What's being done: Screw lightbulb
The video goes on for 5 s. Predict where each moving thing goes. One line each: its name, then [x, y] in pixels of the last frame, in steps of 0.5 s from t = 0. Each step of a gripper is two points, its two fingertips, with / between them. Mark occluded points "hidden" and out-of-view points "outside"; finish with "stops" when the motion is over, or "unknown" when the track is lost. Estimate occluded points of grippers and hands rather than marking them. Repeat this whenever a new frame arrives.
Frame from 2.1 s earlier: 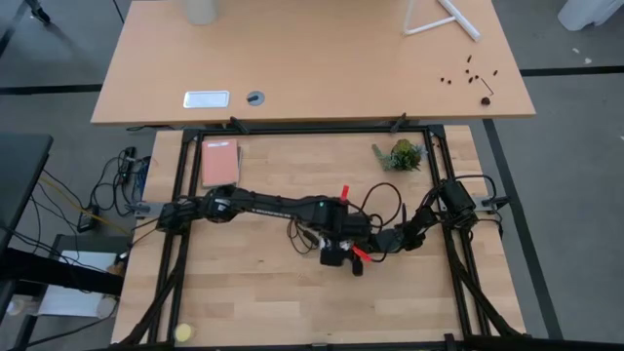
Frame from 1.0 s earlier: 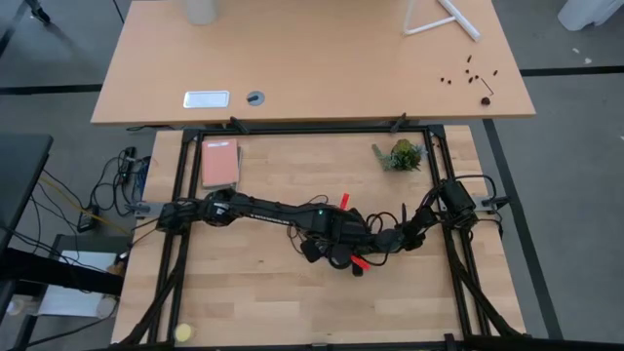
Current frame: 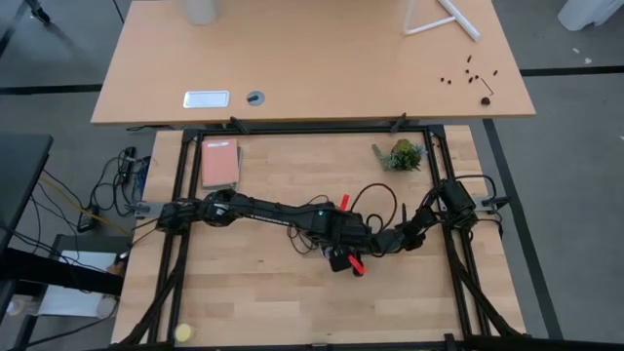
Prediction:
robot's left gripper: [336, 231]/[343, 249] [344, 226]/[339, 252] [349, 231]/[329, 247] [346, 233]/[332, 247] [342, 234]/[339, 253] [337, 236]/[345, 253] [343, 232]/[337, 254] [344, 233]/[331, 247] [339, 231]/[334, 248] [335, 233]/[342, 250] [342, 227]/[336, 252]

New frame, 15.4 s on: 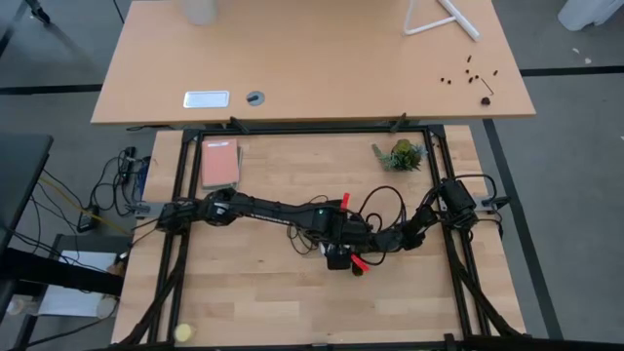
robot's left gripper: [344, 226]/[345, 247] [345, 225]/[345, 244] [341, 224]/[341, 243] [342, 217]/[343, 237] [319, 211]/[320, 230] [318, 208]/[319, 227] [326, 222]/[327, 242] [311, 224]/[311, 242] [276, 212]/[279, 229] [264, 215]/[273, 230] [264, 220]/[275, 234]

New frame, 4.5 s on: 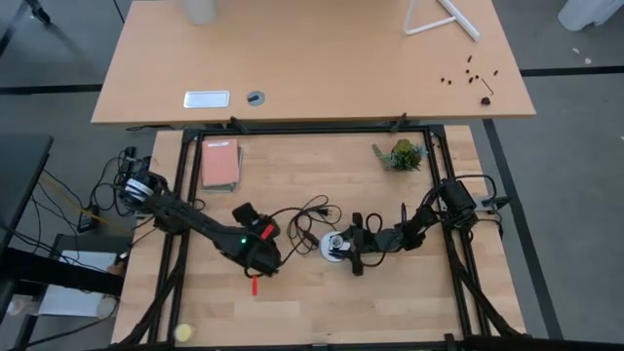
white lightbulb: hidden hidden hidden hidden hidden hidden [259, 219] [257, 219] [257, 229] stops
robot's left gripper: [264, 215]/[273, 230] [264, 220]/[275, 234] [257, 227]/[270, 243] [256, 224]/[268, 241] [276, 218]/[288, 236] [295, 222]/[306, 244] [274, 214]/[282, 231] [264, 227]/[265, 237] [253, 245]/[253, 245] [245, 264]/[245, 264] [246, 258]/[246, 259]
robot's right gripper: [331, 250]/[331, 238] [331, 250]/[332, 238] [331, 250]/[331, 238] [331, 250]/[331, 237] [334, 248]/[335, 228] [361, 242]/[359, 218] [367, 249]/[363, 225] stops

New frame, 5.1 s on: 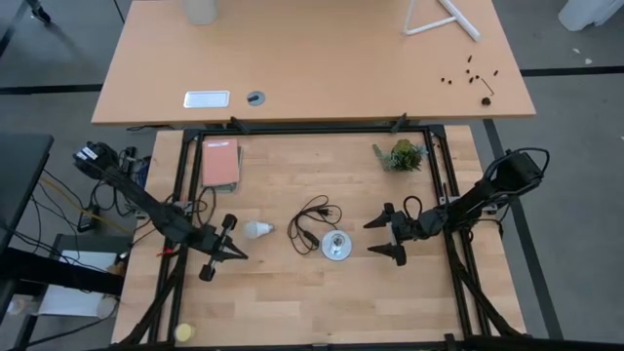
white lightbulb: [257, 229] [257, 222] [259, 215] [259, 218] [257, 224] [257, 228] [257, 229] [257, 225] [258, 222] stops
robot's left gripper: [247, 259]/[247, 260] [241, 253]/[241, 254] [239, 233]/[239, 234] [234, 224]/[233, 225] stops
robot's right gripper: [367, 248]/[363, 226] [367, 248]/[363, 226] [367, 248]/[363, 226] [368, 247]/[364, 225] [388, 229]/[378, 208] [414, 234]/[400, 207] [402, 240]/[391, 215] stops

